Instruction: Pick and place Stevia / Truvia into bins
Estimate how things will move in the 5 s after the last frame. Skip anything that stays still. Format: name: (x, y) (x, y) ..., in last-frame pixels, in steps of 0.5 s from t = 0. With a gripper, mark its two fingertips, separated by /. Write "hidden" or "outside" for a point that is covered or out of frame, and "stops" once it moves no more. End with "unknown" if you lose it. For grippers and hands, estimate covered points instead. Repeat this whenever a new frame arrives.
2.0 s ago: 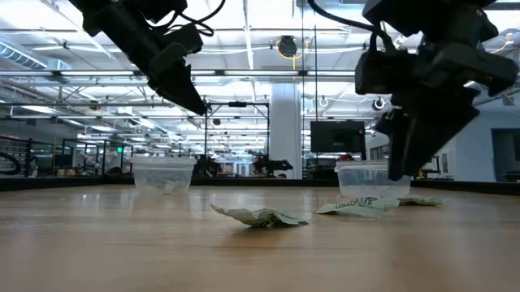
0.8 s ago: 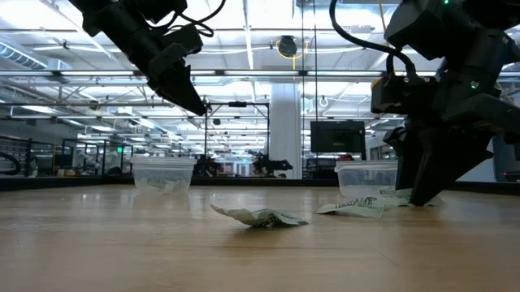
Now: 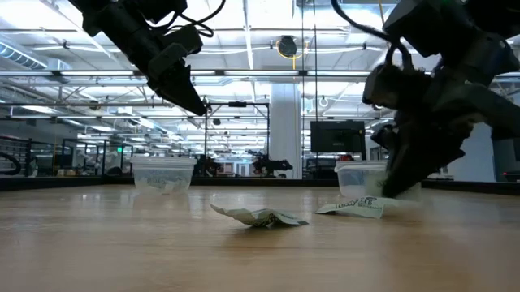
green sweetener packet: (393, 187) (353, 130) (379, 155) (379, 169) (379, 186) (379, 191) stops
robot's left gripper: (203, 113)/(205, 112) (203, 113)/(205, 112) (204, 113)/(205, 112) (204, 113)/(205, 112) (204, 113)/(205, 112) (190, 117)/(187, 112) (60, 150)/(55, 144) outside outside outside outside
robot's right gripper: (387, 187)/(386, 187) (351, 130)/(351, 130) (375, 152)/(376, 152) (381, 163)/(381, 163) (378, 163)/(379, 162) (325, 98)/(327, 102) (327, 90)/(327, 94) (311, 69)/(312, 70) (301, 33)/(303, 34) (302, 18)/(306, 20) (301, 50)/(304, 52)

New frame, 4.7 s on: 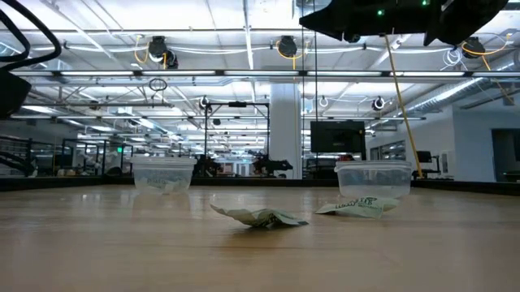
green sweetener packet: hidden hidden hidden hidden (84, 168) (127, 156) (168, 158) (165, 181) stops
robot's left gripper: outside outside outside outside outside (135, 153)/(138, 153) (162, 153)/(164, 152) (160, 154)/(163, 153) (192, 108)/(193, 106) (197, 92)/(196, 90) (207, 129)/(205, 129)
robot's right gripper: (302, 22)/(306, 24) (306, 65)/(309, 67) (308, 70)/(310, 73) (309, 71)/(311, 75) (302, 56)/(304, 60) (299, 48)/(301, 52) (301, 54)/(303, 57) (305, 63)/(307, 66) (304, 59)/(304, 60) (299, 48)/(293, 50) (338, 73)/(324, 95)

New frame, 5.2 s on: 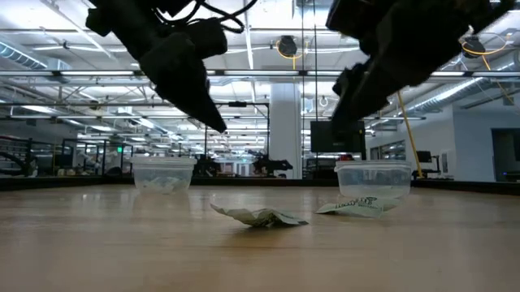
green sweetener packet: (357, 208) (357, 208) (349, 202) (335, 207) (329, 210) (327, 210) (326, 211) (321, 208) (304, 178) (337, 122) (353, 136)
robot's right gripper: (354, 101)/(335, 121) (367, 176)/(348, 183) (375, 193)/(354, 199) (372, 196)/(355, 198) (341, 188)/(340, 188) (344, 183)/(334, 186) (338, 198)/(314, 202) (332, 204)/(320, 205) (317, 192)/(316, 192) (340, 100)/(340, 100) (376, 143)/(376, 143)

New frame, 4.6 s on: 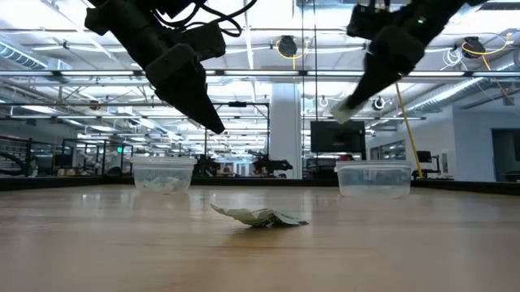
green sweetener packet: (346, 109) (355, 142) (363, 175) (363, 186) stops
robot's left gripper: (222, 131)/(223, 130) (223, 130)/(224, 129) (226, 128)/(227, 127) (239, 111)/(231, 99) (189, 110)/(153, 89) (8, 116)/outside (10, 203)/outside (31, 220)/outside (4, 242)/outside (25, 205)/(18, 206) (168, 111)/(165, 113)
robot's right gripper: (352, 102)/(352, 102) (376, 146)/(376, 146) (368, 146)/(366, 147) (334, 79)/(329, 87) (320, 55)/(304, 69) (315, 56)/(300, 70) (312, 60)/(296, 68) (301, 68)/(288, 75) stops

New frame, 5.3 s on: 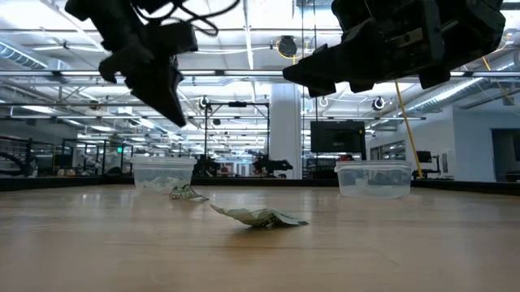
green sweetener packet: (187, 194) (187, 194) (187, 194) (187, 194) (187, 194) (187, 194) (189, 181) (191, 168) (179, 128) (167, 164) (165, 176)
robot's left gripper: (183, 125)/(183, 125) (190, 137)/(180, 137) (199, 168)/(193, 171) (196, 184)/(189, 188) (197, 184)/(191, 187) (198, 184)/(193, 188) (197, 193)/(191, 198) (205, 174)/(205, 175) (188, 104)/(188, 104) (174, 133)/(174, 133) (174, 140)/(174, 140)
robot's right gripper: (300, 69)/(288, 76) (300, 70)/(288, 77) (303, 79)/(291, 85) stops

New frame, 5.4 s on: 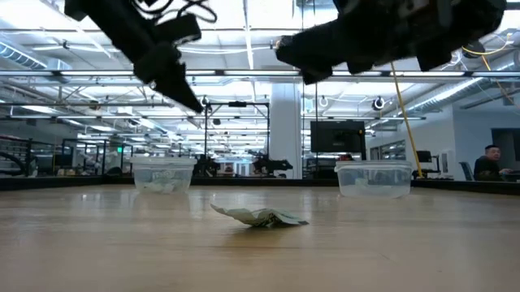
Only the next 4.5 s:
crumpled green sweetener packet: (260, 217) (260, 217) (259, 216) (254, 215) (247, 212) (246, 200) (312, 168) (365, 146) (367, 167) (367, 188)
robot's left gripper: (201, 113)/(201, 113) (206, 94)/(205, 95) (205, 94)/(203, 96) stops
robot's right gripper: (297, 51)/(283, 61) (290, 101)/(265, 111) (291, 207)/(262, 204) (289, 217)/(266, 213) (283, 211)/(269, 209) (262, 201)/(261, 201) (301, 133)/(300, 133) (376, 138)/(375, 138) (377, 155)/(375, 155) (362, 141)/(358, 139)

